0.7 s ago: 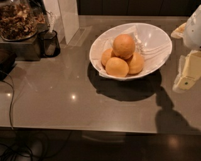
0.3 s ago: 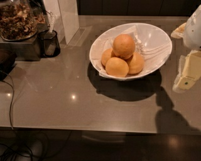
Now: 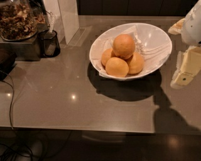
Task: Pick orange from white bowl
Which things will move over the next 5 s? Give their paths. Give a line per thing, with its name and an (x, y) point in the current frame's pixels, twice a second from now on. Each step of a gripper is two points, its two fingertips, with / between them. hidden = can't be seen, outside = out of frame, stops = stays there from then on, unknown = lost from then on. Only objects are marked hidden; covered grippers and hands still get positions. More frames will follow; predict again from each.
white gripper with cream fingers: (175, 86)/(169, 31) (161, 74)/(154, 26) (155, 69)/(149, 23) (150, 61)/(145, 19) (146, 56)/(141, 16) (136, 56)/(133, 20) (130, 57)/(129, 23) (127, 58)/(127, 26) (125, 58)/(125, 30) (123, 57)/(122, 34) (124, 57)/(123, 34)

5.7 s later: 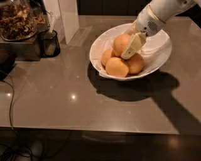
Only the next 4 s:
orange: (124, 47) (124, 46) (123, 46) (123, 46) (123, 46) (125, 45) (128, 44) (133, 43) (141, 47)
white gripper with cream fingers: (124, 57)/(124, 35) (124, 57)/(124, 35) (124, 57)/(123, 35) (124, 56)/(123, 35) (123, 56)/(124, 35) (125, 55)/(126, 33) (129, 56)/(129, 30) (134, 57)/(133, 28) (143, 64)/(142, 28)

